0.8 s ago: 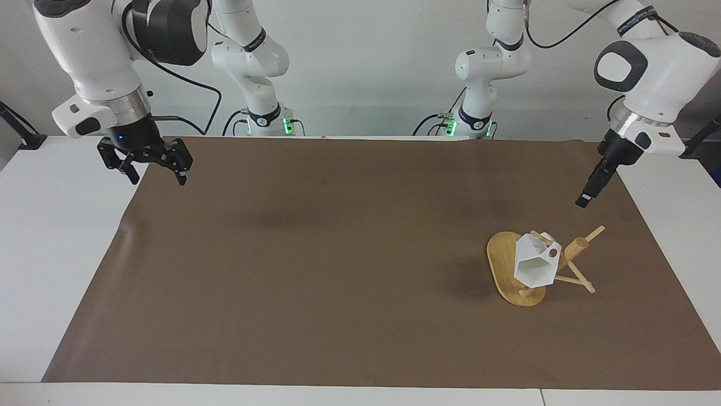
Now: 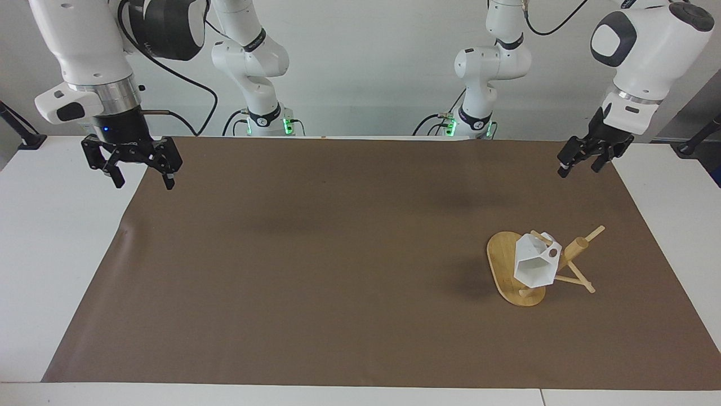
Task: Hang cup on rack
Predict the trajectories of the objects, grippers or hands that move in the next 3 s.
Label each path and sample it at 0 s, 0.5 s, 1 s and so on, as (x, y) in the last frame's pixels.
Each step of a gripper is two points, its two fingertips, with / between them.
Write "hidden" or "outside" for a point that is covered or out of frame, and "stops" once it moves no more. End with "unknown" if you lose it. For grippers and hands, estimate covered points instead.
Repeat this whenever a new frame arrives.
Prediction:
robot's left gripper: (564, 162)/(600, 161) (561, 134)/(601, 135) (549, 139)/(589, 140) stops
robot's right gripper: (127, 180)/(173, 182) (129, 170)/(173, 171) (127, 162)/(172, 164) (135, 155)/(178, 157) (133, 145)/(177, 146) stops

